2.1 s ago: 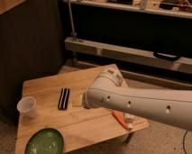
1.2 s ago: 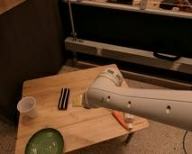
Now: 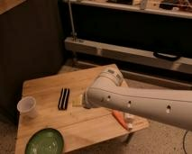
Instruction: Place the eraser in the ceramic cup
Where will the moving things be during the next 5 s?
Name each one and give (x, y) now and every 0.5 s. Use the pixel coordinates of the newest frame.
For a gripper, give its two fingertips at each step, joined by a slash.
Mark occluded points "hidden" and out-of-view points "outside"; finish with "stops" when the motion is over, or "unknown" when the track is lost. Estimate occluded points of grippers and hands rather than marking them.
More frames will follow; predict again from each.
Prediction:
black and white striped eraser: (64, 99) (64, 99) (64, 99) (64, 99) (64, 99) (64, 99) (64, 99) (64, 99) (64, 99) (62, 99) (60, 99)
robot's right gripper: (99, 103)/(74, 105) (88, 83)/(62, 86) (69, 67)/(43, 73) (61, 72)/(39, 78) (60, 81)/(39, 85) (66, 83)/(46, 85) (69, 90)/(50, 91) (70, 91)/(51, 91) (68, 93)/(50, 93) (65, 95)/(55, 95) (56, 91)/(55, 91)

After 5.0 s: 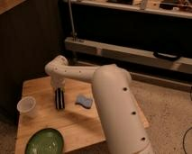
black and white striped eraser: (60, 99) (53, 97) (36, 93) (12, 90) (1, 91) (4, 86) (10, 81) (10, 88) (14, 93) (17, 95) (20, 98)
robot's right gripper: (56, 91)/(55, 91) (47, 87)/(46, 87) (34, 81)/(33, 82) (4, 77)/(2, 78) outside outside outside (1, 82)/outside (6, 86)/(5, 87) (11, 87)/(7, 90) (19, 87)/(3, 98)

